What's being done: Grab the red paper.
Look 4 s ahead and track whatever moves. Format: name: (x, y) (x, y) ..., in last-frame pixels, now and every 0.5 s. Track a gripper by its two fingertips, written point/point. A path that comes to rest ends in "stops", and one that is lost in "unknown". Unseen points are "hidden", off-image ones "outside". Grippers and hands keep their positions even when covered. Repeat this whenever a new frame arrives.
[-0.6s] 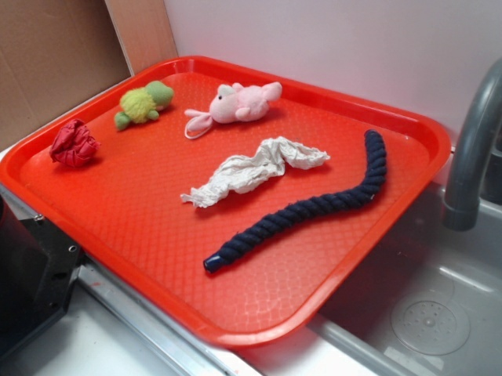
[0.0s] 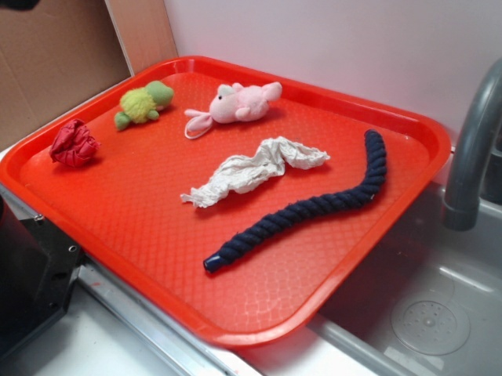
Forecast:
crumpled red paper: (74, 143) (74, 143) (74, 143) (74, 143) (74, 144) (75, 145) (89, 128) (115, 82) (125, 42)
robot's right gripper: outside/(25, 1) outside/(60, 47) (31, 106)/(86, 95) (51, 137)/(102, 132) (53, 153)/(103, 152) (65, 154)/(106, 154) (75, 149)/(116, 151) (120, 103)/(162, 105) (118, 38)/(164, 33)

